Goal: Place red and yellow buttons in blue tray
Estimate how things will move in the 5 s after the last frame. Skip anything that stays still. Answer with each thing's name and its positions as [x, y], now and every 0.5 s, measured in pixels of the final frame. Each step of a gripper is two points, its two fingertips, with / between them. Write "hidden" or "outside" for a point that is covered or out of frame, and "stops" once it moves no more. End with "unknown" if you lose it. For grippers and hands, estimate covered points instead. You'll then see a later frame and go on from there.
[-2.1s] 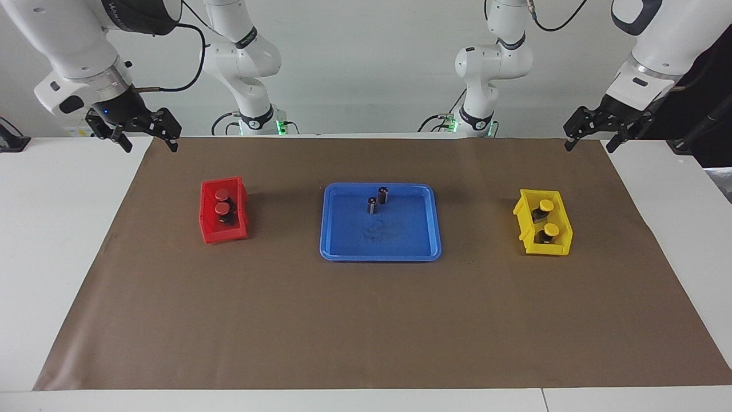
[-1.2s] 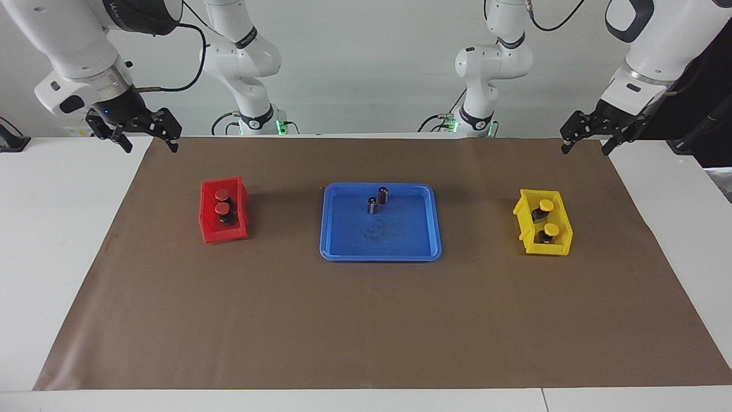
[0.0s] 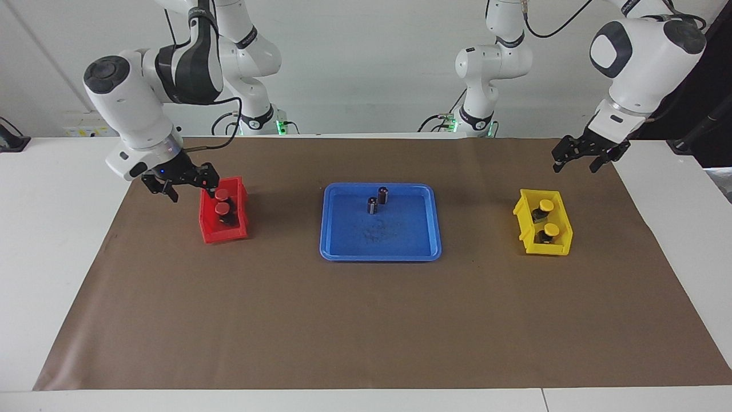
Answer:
red push button: [224, 213] [224, 213] [224, 213] [224, 213] [224, 213] [224, 213] [220, 210] [239, 206] [318, 215] [362, 225] [371, 234]
yellow push button: [542, 209] [542, 209] [542, 209] [542, 209] [542, 209] [542, 209] [542, 209] [542, 209] [542, 209] [550, 202] [555, 193]
robot's left gripper: [558, 171]/[592, 170] [549, 189]/[577, 188] [547, 201]/[569, 200] [538, 206]/[560, 205] [537, 207]/[559, 206] [536, 208]/[557, 207] [535, 208]/[556, 207] [537, 209]/[554, 208] [539, 210]/[552, 209] [544, 208]/[557, 207] [556, 184]/[570, 182]
robot's right gripper: [177, 200]/[212, 197] [194, 215]/[219, 212] [201, 218]/[224, 215] [210, 218]/[232, 215] [212, 216]/[233, 212] [215, 215]/[231, 212] [212, 213]/[227, 210] [206, 201]/[223, 198] [325, 210]/[341, 210] [358, 237]/[373, 238] [364, 235]/[378, 235]

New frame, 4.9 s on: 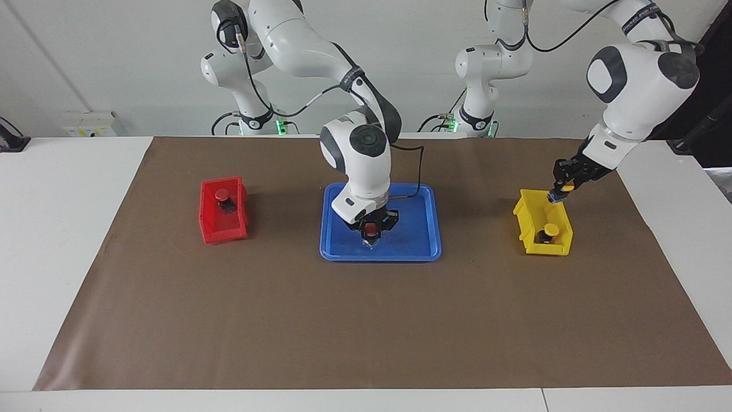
red push button: [224, 200] [224, 200] [224, 200] [224, 200] [224, 200] [224, 200] [224, 200] [224, 200] [224, 200] [220, 199] [291, 205]
yellow push button: [560, 192] [506, 200] [448, 218] [419, 232] [401, 239] stops
robot's left gripper: [559, 184]/[573, 183] [500, 198]/[514, 194] [443, 218]/[455, 212] [412, 233]/[424, 227] [395, 240]/[407, 233] [393, 241]/[404, 234] [389, 242]/[406, 231] [394, 234]/[417, 220] [458, 217]/[489, 207] [539, 203]/[574, 200] [559, 188]/[595, 188]
robot's right gripper: [364, 235]/[378, 235] [358, 235]/[381, 235] [286, 227]/[323, 227] [218, 206]/[254, 203] [202, 202]/[233, 199] [213, 199]/[237, 196] [208, 200]/[231, 197] [211, 198]/[233, 195] [216, 197]/[230, 195] [210, 196]/[224, 193] [277, 197]/[293, 195]

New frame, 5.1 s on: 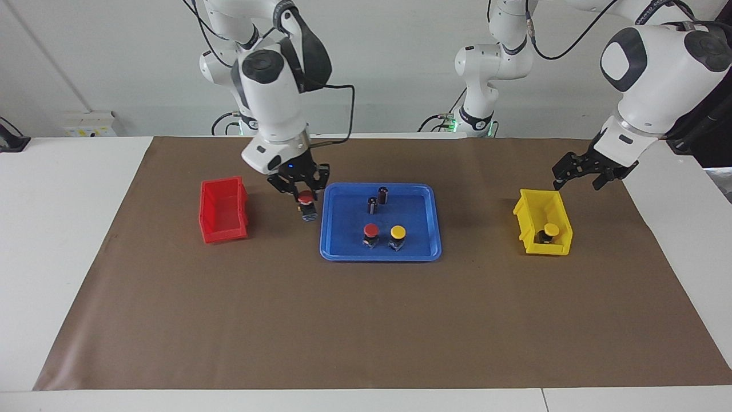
red push button: [307, 206] [337, 227] [339, 236] stops
yellow push button: [548, 233] [548, 233] [548, 233] [548, 233] [548, 233] [548, 233] [548, 233] [552, 225] [530, 213] [475, 221] [440, 225]
robot's left gripper: [560, 187]/[596, 187] [561, 207]/[594, 207] [555, 221]/[580, 220] [552, 228]/[574, 226] [546, 231]/[567, 229] [544, 233]/[564, 231] [547, 233]/[560, 232] [549, 229]/[562, 227] [535, 199]/[549, 194] [470, 220]/[483, 216] [433, 221]/[446, 218]
robot's right gripper: [299, 200]/[315, 199] [332, 224]/[346, 224] [334, 232]/[348, 232] [329, 232]/[353, 232] [260, 218]/[297, 222] [171, 167]/[214, 171] [118, 147]/[160, 148] [125, 147]/[168, 148] stops

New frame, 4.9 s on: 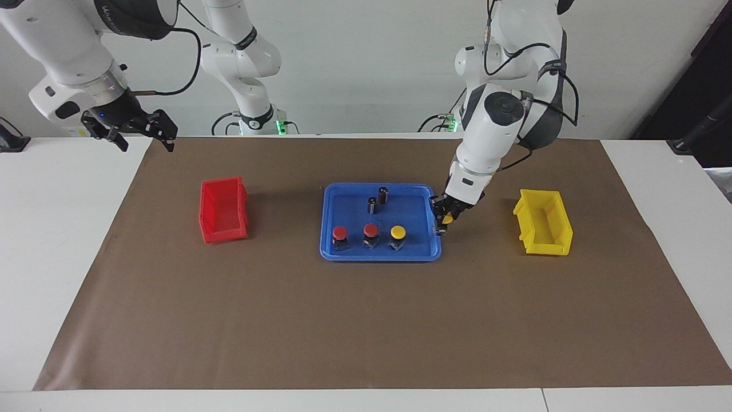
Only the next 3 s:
yellow push button: [444, 224] [428, 227] [427, 234] stops
robot's left gripper: [439, 222]/[452, 218] [424, 224]/[437, 221] [423, 233]/[435, 229] [421, 235]/[437, 231] [424, 230]/[448, 223] [489, 211]/[522, 204] [539, 170]/[576, 168]

